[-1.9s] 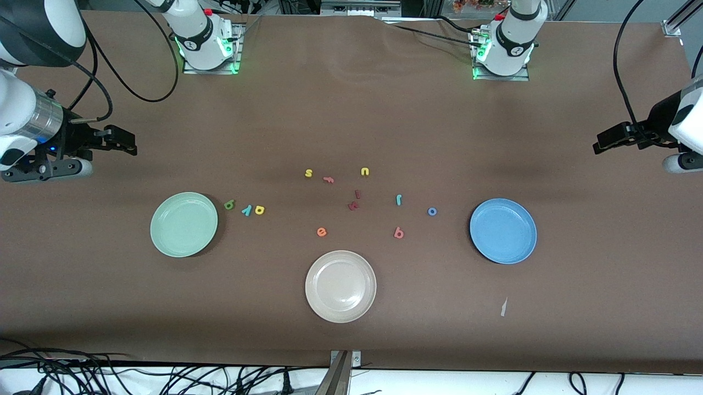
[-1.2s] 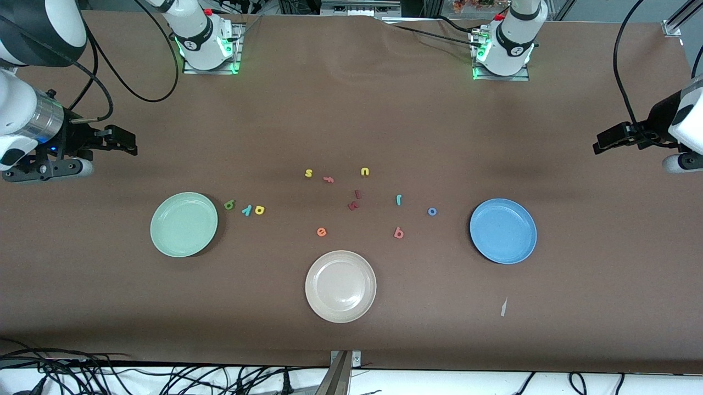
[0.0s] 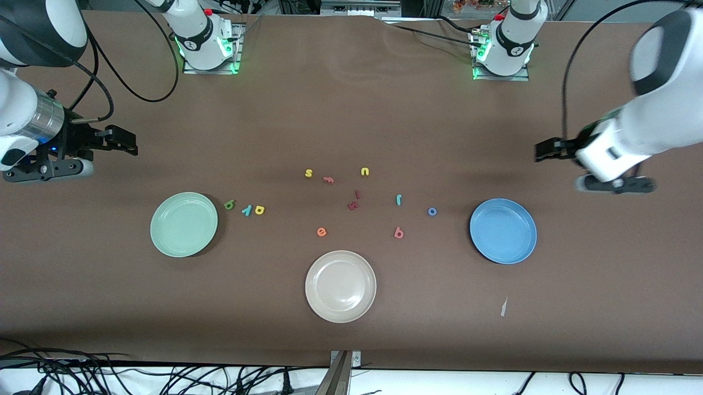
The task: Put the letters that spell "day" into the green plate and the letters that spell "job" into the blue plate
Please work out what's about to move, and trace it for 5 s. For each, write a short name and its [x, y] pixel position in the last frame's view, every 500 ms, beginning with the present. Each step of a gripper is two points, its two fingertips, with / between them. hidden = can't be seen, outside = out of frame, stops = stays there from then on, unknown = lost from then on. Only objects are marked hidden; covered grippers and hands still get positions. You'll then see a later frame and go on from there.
robot's left gripper: [536, 158]/[575, 160] [456, 193]/[489, 201] [428, 210]/[457, 213] [419, 213]/[448, 213] [417, 211]/[445, 211] [420, 209]/[440, 208] [425, 210]/[439, 210] [427, 211]/[437, 211] [429, 212]/[438, 212] [478, 224]/[487, 226] [477, 226]/[496, 232]
robot's right gripper: [95, 157]/[135, 152] [114, 162]/[154, 161] [150, 172]/[186, 179] [170, 185]/[202, 193] [196, 200]/[227, 206] [200, 204]/[229, 213] [210, 203]/[236, 215] [213, 194]/[234, 210] [215, 191]/[235, 207] [219, 195]/[236, 210] [223, 200]/[234, 210]

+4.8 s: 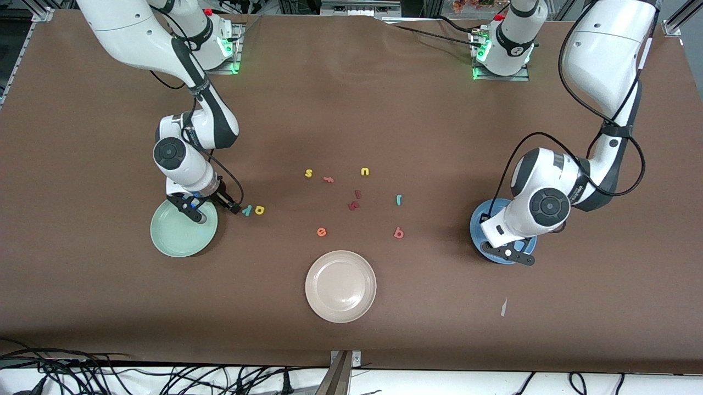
teal letter y: [247, 210] [247, 210] [247, 210] [247, 210] [247, 210] [247, 210] [247, 210] [247, 210] [246, 210] [227, 212] [179, 211]
robot's left gripper: [491, 229]/[502, 232] [444, 221]/[474, 225] [400, 208]/[429, 210] [390, 202]/[416, 201] [390, 200]/[410, 198] [391, 199]/[407, 198] [393, 200]/[404, 199] [397, 200]/[401, 200] [423, 209]/[427, 209] [478, 227]/[482, 229] [485, 233]/[498, 239]
robot's right gripper: [220, 198]/[236, 210] [226, 203]/[232, 208] [210, 198]/[217, 203] [178, 197]/[186, 202] [186, 199]/[202, 207] [230, 197]/[244, 208] [237, 201]/[250, 211] [240, 204]/[251, 213] [244, 209]/[248, 212] [228, 207]/[232, 210] [179, 207]/[183, 209]

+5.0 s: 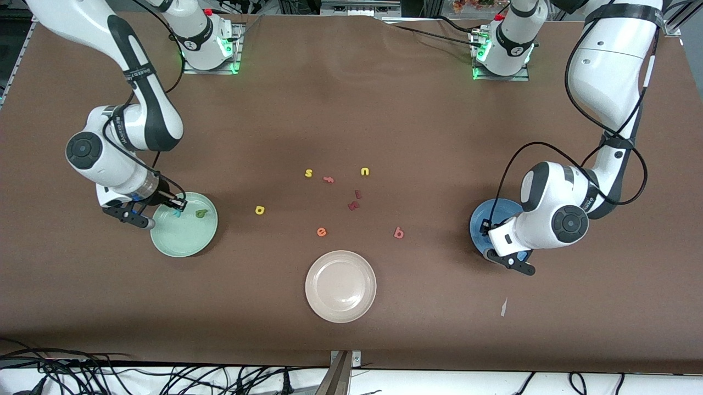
yellow letter a: [259, 210] hidden hidden hidden hidden hidden hidden hidden hidden hidden [194, 218]
coral red letter b: [399, 233] hidden hidden hidden hidden hidden hidden hidden hidden [491, 229] [491, 229]
robot's left gripper: [485, 233]/[498, 239] [441, 236]/[471, 243] [395, 234]/[424, 237] [386, 229]/[414, 233] [388, 228]/[411, 232] [393, 232]/[402, 233] [400, 236]/[408, 238] [469, 238]/[478, 242] [493, 225]/[503, 229] [503, 226]/[531, 234] [549, 226]/[585, 230]
robot's right gripper: [179, 207]/[183, 209] [176, 209]/[188, 214] [225, 207]/[237, 214] [254, 209]/[266, 218] [255, 209]/[267, 218] [253, 208]/[266, 217] [254, 208]/[264, 215] [255, 210]/[261, 214] [238, 213]/[245, 217] [174, 212]/[181, 215] [170, 210]/[188, 217]

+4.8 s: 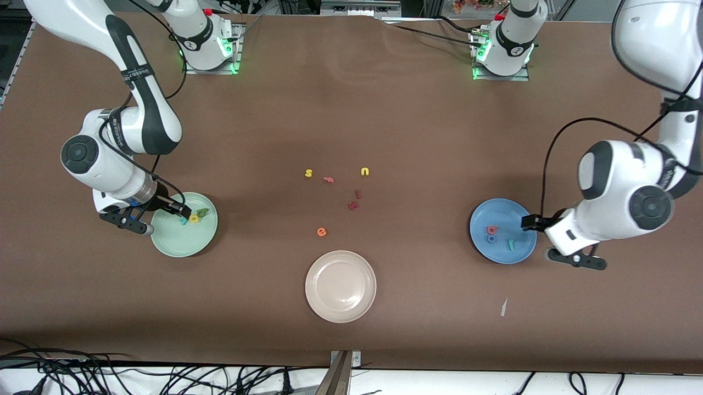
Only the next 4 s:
robot's left gripper: [526, 228]/[559, 234] [562, 215]/[600, 217] [579, 189]/[621, 190] [597, 148]/[643, 149] stops
robot's right gripper: [171, 210]/[187, 216] [164, 209]/[185, 216] [135, 181]/[164, 187] [69, 143]/[113, 140] [75, 148]/[118, 145] stops

